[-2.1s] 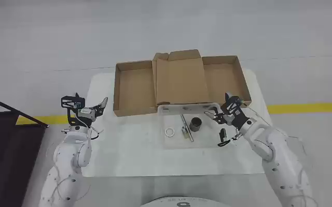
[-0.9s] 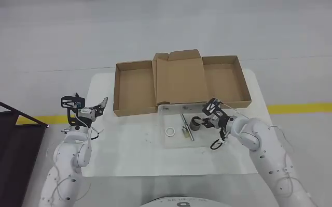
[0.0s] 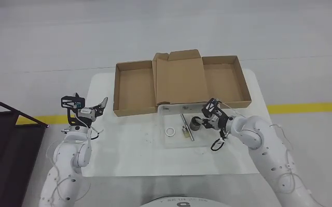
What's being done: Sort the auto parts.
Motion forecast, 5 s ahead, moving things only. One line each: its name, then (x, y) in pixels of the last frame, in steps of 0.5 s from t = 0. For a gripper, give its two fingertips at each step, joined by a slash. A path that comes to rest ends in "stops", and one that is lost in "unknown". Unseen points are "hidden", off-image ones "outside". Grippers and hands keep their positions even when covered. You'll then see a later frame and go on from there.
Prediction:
dark metal cylinder: (196, 124) (195, 124) (194, 122) (192, 119) (195, 114) (201, 108) (204, 103) (211, 96) (217, 91) (231, 87) (238, 92)
small yellowish fitting: (185, 131) (185, 131) (182, 133) (177, 135) (175, 136) (175, 136) (175, 136) (177, 135) (180, 134) (183, 134) (184, 134)
silver metal rod: (187, 127) (187, 127) (184, 128) (179, 129) (178, 130) (179, 129) (182, 129) (184, 128) stops
robot's right gripper: (194, 122)/(202, 111) (192, 123)/(200, 112) (191, 122)/(197, 115) (194, 116)/(194, 116) (199, 109)/(199, 109) (206, 103)/(206, 103) (214, 96)/(214, 96) (222, 89)/(222, 89) (218, 92)/(219, 92) (245, 83)/(245, 82) (243, 89)/(244, 89)

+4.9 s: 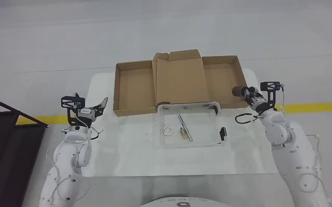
robot's left gripper: (74, 94)/(108, 98) (74, 94)/(108, 98) (74, 94)/(108, 98) (74, 94)/(108, 98) (75, 94)/(109, 98) (108, 92)/(140, 108) (158, 108)/(176, 143) (172, 108)/(187, 139) (173, 108)/(183, 133) (172, 113)/(178, 130) (176, 122)/(181, 137)
robot's right gripper: (245, 88)/(245, 88) (241, 89)/(242, 89) (234, 89)/(246, 89) (224, 97)/(231, 88) (221, 110)/(232, 87) stops

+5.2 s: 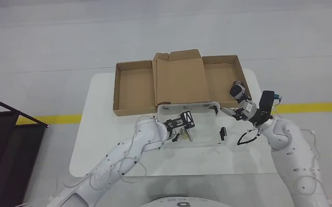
small yellowish fitting: (184, 134) (185, 133) (186, 132) (186, 129) (180, 121) (168, 111) (157, 103) (149, 95) (145, 85) (141, 84) (141, 86)
robot's left gripper: (177, 121)/(181, 136) (181, 124)/(186, 139) (182, 122)/(187, 135) (185, 123)/(188, 130) (178, 112)/(182, 119) (170, 115)/(175, 123) (165, 99)/(170, 106) (151, 97)/(153, 104) (143, 85)/(146, 92) (138, 77)/(145, 81) (134, 80)/(144, 85)

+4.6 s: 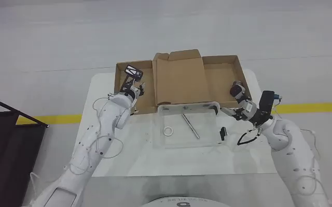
small yellowish fitting: (140, 84) (142, 87) (145, 87) (147, 84) stops
robot's left gripper: (136, 79)/(143, 82) (131, 79)/(146, 86) (126, 79)/(152, 91) (133, 85)/(157, 102) (127, 88)/(152, 105) stops
robot's right gripper: (221, 111)/(233, 86) (221, 111)/(233, 86) (221, 111)/(233, 86) (221, 111)/(233, 86) (211, 125)/(221, 100) (206, 125)/(218, 100) (189, 127)/(203, 107) (183, 129)/(197, 114) (180, 130)/(195, 114) (180, 129)/(192, 116) (183, 122)/(185, 119)

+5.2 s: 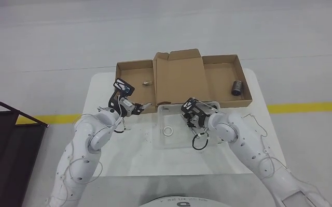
silver metal rod: (190, 126) (191, 126) (191, 126) (191, 127) (185, 123) (177, 117) (176, 117) (176, 117) (176, 117) (174, 119) (170, 126)
robot's right gripper: (183, 119)/(183, 119) (185, 118)/(185, 117) (182, 126)/(189, 118) (182, 127)/(188, 120) (180, 119)/(180, 118) (182, 110)/(182, 110) (181, 119)/(186, 112) (177, 122)/(183, 113) (175, 122)/(181, 113) (174, 121)/(175, 118) (177, 119)/(177, 118)

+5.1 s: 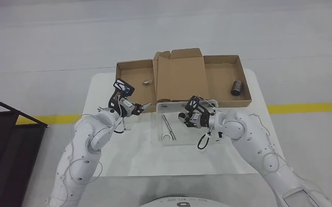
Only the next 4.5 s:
silver metal rod: (169, 127) (172, 127) (172, 127) (173, 127) (173, 126) stops
robot's right gripper: (177, 119)/(177, 118) (174, 130)/(183, 111) (169, 132)/(177, 117) (170, 130)/(176, 120) (168, 130)/(176, 115) (169, 133)/(178, 114) (168, 134)/(175, 120) (172, 130)/(179, 118) (175, 129)/(181, 119) (169, 132)/(175, 120)

